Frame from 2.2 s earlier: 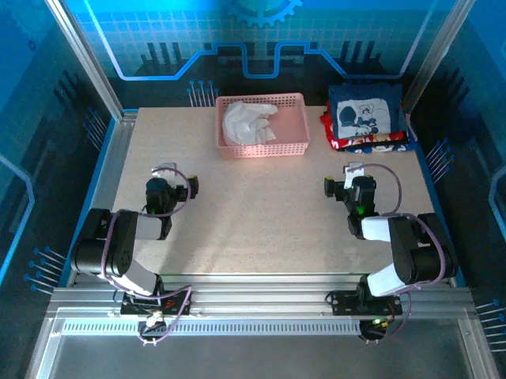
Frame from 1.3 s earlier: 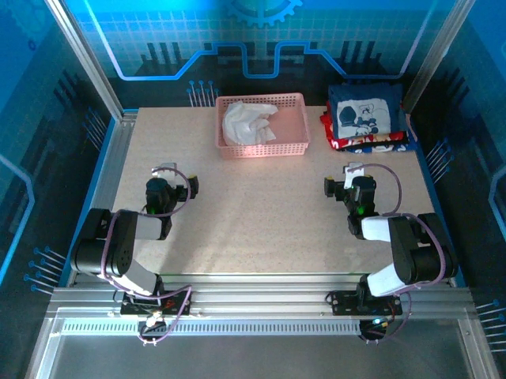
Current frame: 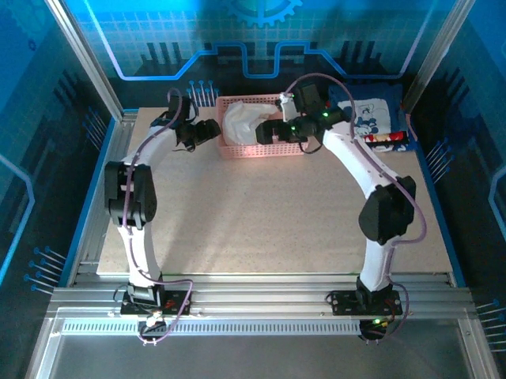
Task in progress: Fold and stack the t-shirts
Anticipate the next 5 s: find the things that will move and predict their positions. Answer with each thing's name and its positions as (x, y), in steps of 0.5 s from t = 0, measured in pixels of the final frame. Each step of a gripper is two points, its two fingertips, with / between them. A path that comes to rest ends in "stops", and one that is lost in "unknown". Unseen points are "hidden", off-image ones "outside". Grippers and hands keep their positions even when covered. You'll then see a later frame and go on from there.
pink plastic basket: (263, 125) (263, 125) (262, 126) (257, 132) (253, 138) (255, 138) (255, 138) (241, 132) (187, 135) (148, 139) (145, 139)
white t-shirt with robot arm print: (247, 123) (248, 123) (248, 125) (244, 133) (238, 140) (241, 132) (276, 87) (314, 147) (306, 190) (287, 197) (281, 198)
robot's left gripper: (201, 141)/(217, 133) (210, 145)/(218, 141) (221, 146)/(221, 146) (221, 164)/(222, 164) (214, 186)/(214, 186) (205, 167)/(219, 160) (211, 172)/(221, 161) (219, 158)/(220, 156) (163, 169)/(164, 166) (139, 175)/(139, 172) (144, 174)/(146, 149)
robot's right gripper: (259, 137)/(283, 136) (243, 130)/(267, 131) (243, 135)/(267, 136) (245, 143)/(268, 144) (235, 151)/(251, 151) (234, 136)/(235, 136) (289, 38)/(289, 38) (334, 93)/(334, 93) (310, 136)/(311, 136) (266, 146)/(267, 146) (244, 144)/(264, 141)

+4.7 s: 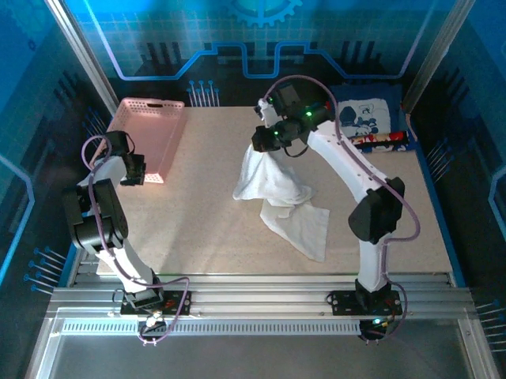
white t-shirt with robot arm print: (281, 197) (280, 199) (280, 201) (279, 201) (280, 200) (280, 188) (268, 162) (273, 164) (275, 169) (267, 186) (267, 186)
robot's left gripper: (141, 174)/(141, 171) (150, 161)/(157, 135) (189, 184)/(207, 165) (230, 218)/(241, 211) (242, 203)/(243, 202) (228, 172)/(228, 172) (191, 123)/(191, 123) (191, 105)/(191, 105) (200, 142)/(200, 142) (207, 159)/(210, 156) (206, 183)/(221, 169)
robot's right gripper: (255, 147)/(256, 146) (265, 147)/(287, 144) (318, 209)/(340, 215) (318, 216)/(333, 221) (320, 219)/(329, 222) (326, 181)/(327, 181) (367, 134)/(367, 134) (371, 115)/(372, 116) (359, 139)/(360, 139) (336, 154)/(336, 154) (325, 159)/(344, 163)

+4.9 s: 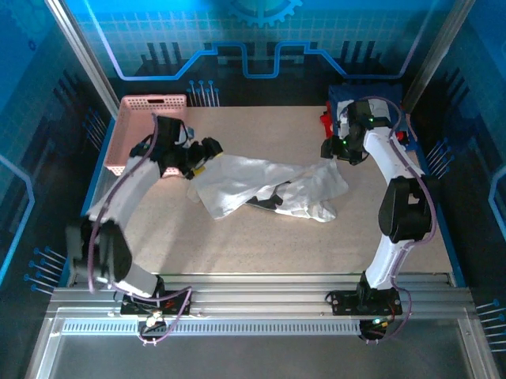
white t-shirt with robot arm print: (267, 186) (267, 186) (267, 186) (268, 186) (269, 186) (270, 186) (269, 180) (234, 159) (215, 174) (218, 188) (219, 190)
robot's left gripper: (204, 168)/(220, 153) (214, 215)/(224, 200) (215, 218)/(223, 207) (221, 210)/(222, 209) (223, 198)/(223, 198) (219, 186)/(219, 186) (206, 158)/(206, 158) (174, 85)/(174, 85) (180, 82)/(180, 82) (185, 156)/(185, 156) (183, 167)/(184, 166)
robot's right gripper: (325, 156)/(340, 159) (346, 179)/(364, 187) (343, 189)/(360, 198) (345, 193)/(360, 201) (342, 196)/(353, 203) (345, 198)/(351, 203) (351, 173)/(352, 174) (401, 108)/(402, 108) (360, 130)/(371, 135) (271, 187)/(284, 187) (263, 198)/(274, 198)

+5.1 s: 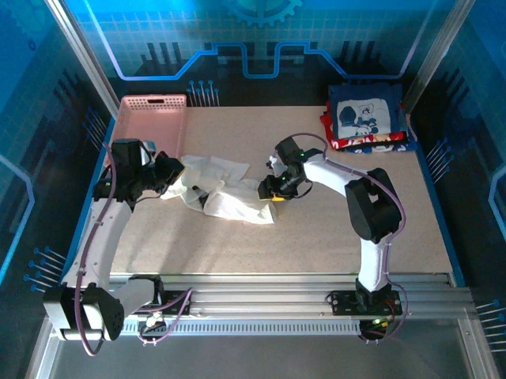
white t-shirt with robot arm print: (219, 190) (219, 190) (219, 190) (220, 188) (235, 155) (249, 122) (261, 131) (268, 121) (278, 119) (277, 137) (272, 125)
robot's left gripper: (184, 167)/(184, 167) (184, 168)/(184, 168) (183, 169)/(183, 168) (183, 170)/(183, 169) (174, 108)/(174, 108) (147, 38)/(147, 38) (157, 27)/(157, 27) (172, 40)/(172, 40) (157, 48)/(157, 48) (162, 54)/(162, 54) (188, 21)/(188, 21)
robot's right gripper: (261, 198)/(272, 199) (257, 200)/(266, 201) (259, 196)/(261, 196) (261, 192)/(262, 192) (300, 122)/(300, 122) (377, 76)/(378, 76) (379, 56)/(380, 56) (375, 52)/(375, 52) (405, 62)/(405, 62) (404, 69)/(404, 69) (372, 37)/(372, 38)

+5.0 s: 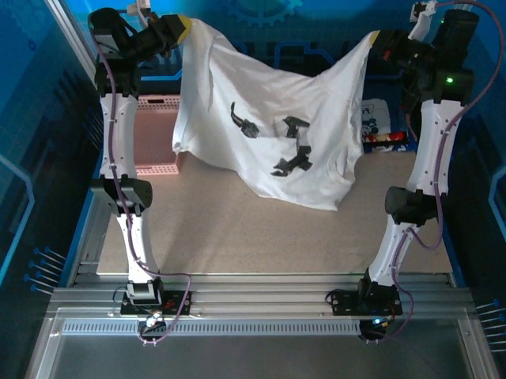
white t-shirt with robot arm print: (272, 125) (278, 87) (278, 142) (277, 170) (277, 177) stops
robot's left gripper: (188, 21)/(188, 21) (144, 7)/(144, 7) (190, 128)/(190, 127) (191, 218)/(192, 218) (181, 221)/(191, 207) (190, 222)/(197, 207) (197, 215)/(203, 202) (202, 215)/(205, 209) (204, 215)/(204, 214) stops
robot's right gripper: (372, 38)/(372, 38) (420, 12)/(420, 12) (380, 154)/(380, 154) (372, 217)/(372, 217) (370, 227)/(381, 240) (366, 232)/(378, 245) (365, 228)/(374, 243) (363, 225)/(369, 242) (364, 230)/(369, 244) (366, 236)/(366, 237) (368, 211)/(368, 211)

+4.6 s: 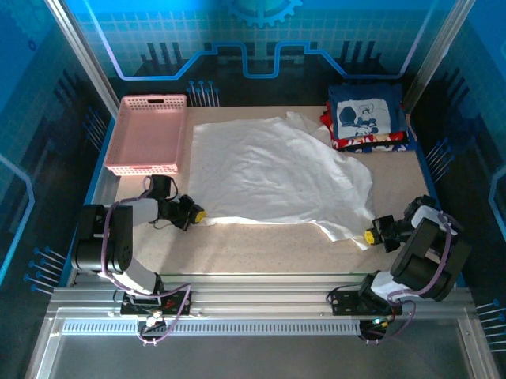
white t-shirt with robot arm print: (277, 177) (276, 174) (275, 170) (274, 167) (274, 163) (273, 160) stops
robot's left gripper: (204, 215)/(204, 214) (201, 210)/(201, 210) (197, 198)/(197, 198) (198, 187)/(198, 187) (197, 180)/(197, 179) (198, 171)/(198, 171) (201, 167)/(201, 166) (201, 165)/(202, 165) (193, 161)/(214, 149) (192, 196)/(207, 180) (195, 206)/(205, 194)
robot's right gripper: (366, 236)/(366, 237) (364, 206)/(364, 207) (354, 186)/(355, 186) (352, 174)/(353, 174) (351, 162)/(351, 162) (349, 150)/(350, 150) (347, 144)/(348, 144) (340, 133)/(340, 133) (325, 139)/(341, 137) (349, 181)/(365, 191) (351, 186)/(364, 197)

